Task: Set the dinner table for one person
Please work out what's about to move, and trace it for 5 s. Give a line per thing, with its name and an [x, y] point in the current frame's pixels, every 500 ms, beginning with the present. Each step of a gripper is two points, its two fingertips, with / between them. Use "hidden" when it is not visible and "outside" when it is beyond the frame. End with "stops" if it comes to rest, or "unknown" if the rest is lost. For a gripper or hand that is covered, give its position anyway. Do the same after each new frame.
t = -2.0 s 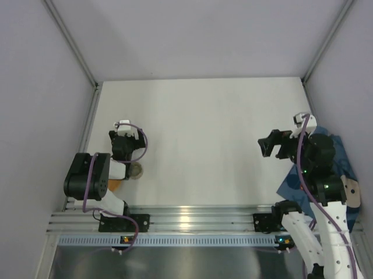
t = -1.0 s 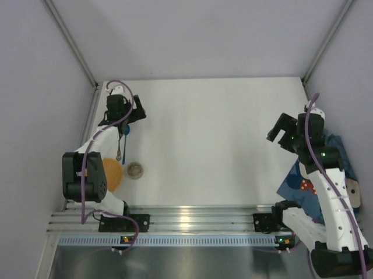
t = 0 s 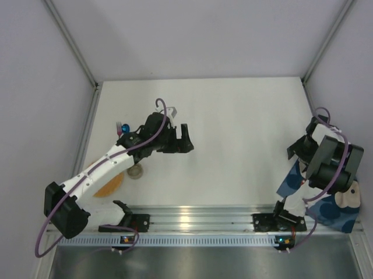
blue cartoon placemat: [327, 180] [322, 185] [251, 146] [212, 133] [212, 133] [205, 142] [203, 145] stops
small beige cup: [135, 170] [135, 170] [135, 170] [135, 170] [135, 170] [135, 170] [135, 170] [135, 170] [135, 170] [135, 170] [132, 147]
robot's left gripper: [174, 147]/[193, 147] [171, 151]/[189, 151] [166, 145]/[186, 144] [178, 142]/[196, 143] [177, 134]/[194, 131] [169, 149]/[185, 141] [169, 147]/[187, 141] [129, 151]/[146, 139] [122, 176]/[135, 164] [129, 176]/[132, 173] [125, 151]/[125, 151]
robot's right gripper: [291, 160]/[304, 171] [293, 164]/[293, 164] [189, 125]/[207, 132] [220, 137]/[239, 144] [246, 149]/[266, 157] [245, 155]/[265, 161] [246, 159]/[266, 164] [247, 160]/[267, 166] [246, 164]/[267, 170] [247, 168]/[267, 174] [244, 167]/[263, 173]

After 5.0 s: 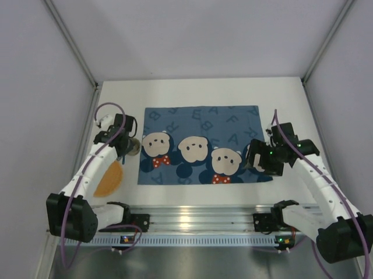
small beige cup: [132, 146] [177, 144] [221, 152] [223, 157] [223, 156] [226, 151] [239, 122] stops
robot's left gripper: [125, 151]/[125, 150] [178, 143]/[178, 143] [214, 150]/[215, 150] [216, 152]/[216, 152] [218, 146]/[220, 146] [211, 132]/[223, 134] [163, 125]/[181, 123] [139, 131]/[158, 127] [122, 136]/[139, 130] [121, 138]/[136, 132] [118, 137]/[132, 132]
robot's right gripper: [243, 167]/[263, 173] [224, 141]/[238, 146] [224, 144]/[232, 146] [230, 152]/[230, 152] [231, 153]/[232, 153] [233, 146]/[233, 146] [247, 118]/[248, 118] [246, 118]/[247, 118] [243, 123]/[258, 130] [247, 152]/[263, 159] [246, 153]/[262, 160]

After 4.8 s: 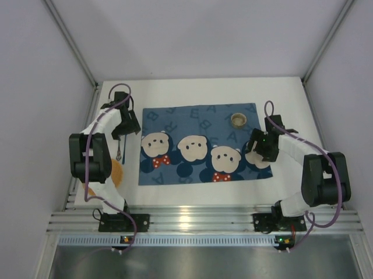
blue metallic spoon: [125, 142] [125, 142] [125, 142] [128, 141] [129, 141] [172, 143] [223, 148] [238, 150] stops
robot's left gripper: [120, 139]/[135, 134] [120, 137]/[133, 132] [121, 137]/[131, 134] [126, 136]/[128, 135] [127, 134]/[127, 134] [153, 118]/[153, 118] [223, 140]/[223, 140] [239, 143]/[239, 143] [237, 143]/[243, 140] [161, 120]/[168, 117] [120, 146]/[126, 144]
robot's right gripper: [247, 153]/[263, 159] [246, 153]/[261, 160] [248, 154]/[264, 162] [251, 150]/[267, 159] [255, 152]/[272, 160] [261, 151]/[279, 160] [268, 166]/[287, 175] [271, 170]/[292, 180] [267, 173]/[288, 182] [269, 170]/[291, 179] [264, 171]/[286, 180]

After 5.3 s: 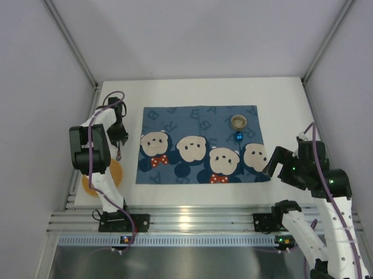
purple metallic fork: [119, 141] [119, 140] [119, 138] [137, 138] [161, 139] [159, 150] stops
round orange woven plate: [103, 177] [103, 177] [103, 177] [103, 177] [103, 177] [103, 177] [103, 177] [102, 177] [102, 177] [99, 178] [90, 179]
robot's left gripper: [117, 147]/[122, 145] [114, 144]/[119, 142] [119, 139]/[120, 139] [122, 136]/[122, 136] [162, 139]/[162, 139] [156, 148]/[160, 148] [123, 146]/[137, 144] [106, 167]/[119, 165] [115, 163]/[128, 161] [107, 167]/[120, 165] [105, 169]/[106, 169]
robot's right gripper: [264, 171]/[286, 179] [262, 169]/[284, 179] [262, 167]/[284, 177] [264, 166]/[285, 176] [264, 168]/[285, 177] [266, 173]/[288, 182] [265, 175]/[287, 183] [265, 176]/[287, 184] stops

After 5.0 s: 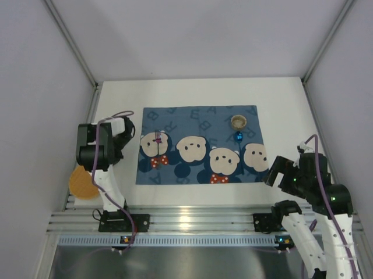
round orange woven plate: [89, 180] [102, 150] [134, 132] [172, 130] [195, 140] [200, 143] stops
robot's left gripper: [104, 169]/[106, 169] [111, 145]/[112, 145] [133, 112]/[134, 111] [192, 125]/[193, 126] [212, 140]/[213, 141] [211, 149]/[212, 150] [209, 151]/[216, 157] [157, 120]/[175, 123] [122, 144]/[140, 143] [120, 140]/[136, 137] [124, 137]/[141, 135]
robot's right gripper: [264, 178]/[286, 186] [264, 178]/[286, 186] [263, 176]/[284, 184] [263, 176]/[284, 184] [264, 176]/[285, 185] [264, 177]/[285, 186] [264, 177]/[286, 186] [262, 177]/[284, 185] [253, 171]/[271, 175] [253, 166]/[271, 170] [252, 147]/[270, 150]

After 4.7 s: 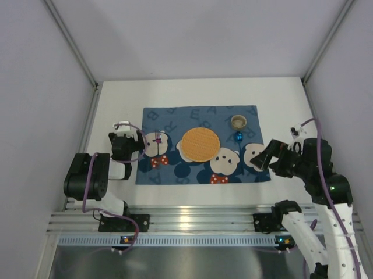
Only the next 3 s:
robot's right gripper: [251, 160]/[269, 164] [246, 120]/[263, 124] [231, 132]/[253, 126] [247, 144]/[270, 143] [268, 138]/[289, 142] [263, 131]/[284, 133] [262, 130]/[282, 131]

